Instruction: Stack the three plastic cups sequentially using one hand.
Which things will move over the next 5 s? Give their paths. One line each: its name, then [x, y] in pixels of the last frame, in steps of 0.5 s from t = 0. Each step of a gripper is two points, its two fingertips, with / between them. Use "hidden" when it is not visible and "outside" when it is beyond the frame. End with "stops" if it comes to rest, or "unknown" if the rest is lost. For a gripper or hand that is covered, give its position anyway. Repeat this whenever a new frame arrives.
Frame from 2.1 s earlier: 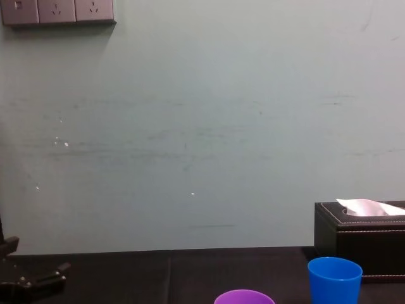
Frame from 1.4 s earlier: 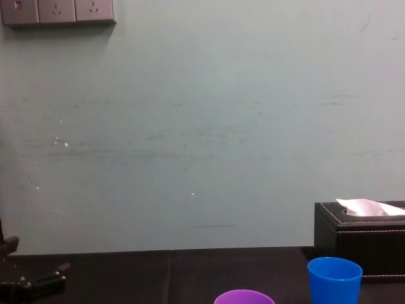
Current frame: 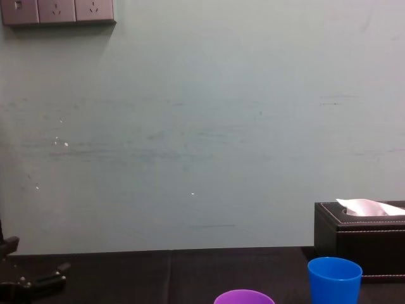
lime green plastic cup: hidden hidden hidden hidden hidden hidden hidden hidden hidden [360, 254] [327, 251]
right gripper: outside outside outside outside outside outside outside outside outside [340, 246]/[370, 224] [306, 244]/[336, 222]

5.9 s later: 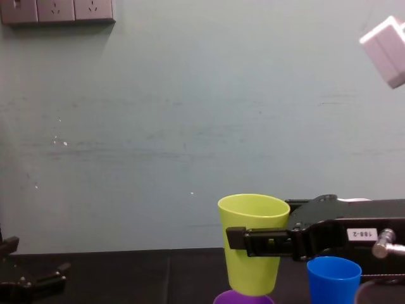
lime green plastic cup: [253, 244] [247, 253] [244, 261] [243, 268] [246, 274] [246, 279] [246, 287] [245, 295] [244, 302] stops
right gripper: [230, 237]/[262, 217] [225, 246]/[256, 225] [221, 255]/[253, 233] [219, 262]/[252, 240] [222, 268]/[254, 245] [223, 274]/[256, 251] [227, 270]/[261, 246] [232, 265]/[268, 238] [237, 259]/[275, 230] [277, 263]/[315, 235] [327, 269]/[364, 244]

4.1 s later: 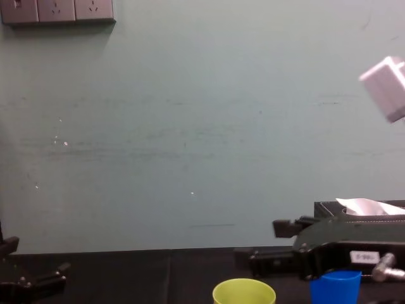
right gripper: [238, 258]/[277, 229] [287, 264]/[325, 237] [337, 270]/[373, 246] [357, 297]/[394, 272] [352, 303]/[392, 286] [341, 303]/[381, 289] [333, 303]/[372, 288] [326, 303]/[364, 284] [322, 303]/[359, 282] [318, 303]/[355, 283] [314, 303]/[351, 282]

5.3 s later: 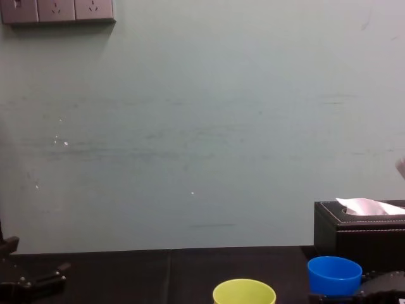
blue plastic cup: [333, 296] [332, 295] [332, 295] [333, 289] [338, 260] [336, 234] [304, 224] [273, 214] [252, 229] [251, 243] [249, 252]
right gripper: [312, 303]/[349, 281] [315, 302]/[343, 284] [317, 301]/[341, 284] [318, 294]/[342, 278] [323, 262]/[348, 247] [320, 234]/[346, 220] [288, 224]/[316, 209] [256, 215]/[285, 199] [234, 231]/[265, 213] [232, 246]/[263, 226] [230, 254]/[261, 234]

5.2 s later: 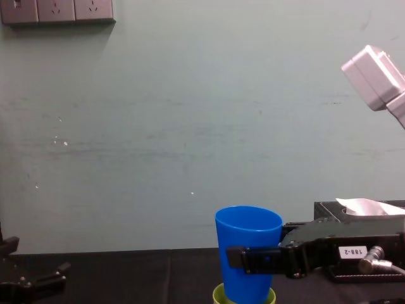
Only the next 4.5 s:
blue plastic cup: [248, 255] [248, 262] [246, 271] [246, 273] [245, 299] [244, 303] stops
right gripper: [230, 257]/[260, 237] [229, 264]/[260, 244] [227, 273]/[258, 253] [227, 276]/[258, 255] [225, 277]/[263, 251] [223, 278]/[265, 250] [259, 266]/[302, 239] [296, 253]/[341, 228] [327, 249]/[373, 225] [345, 264]/[389, 239]

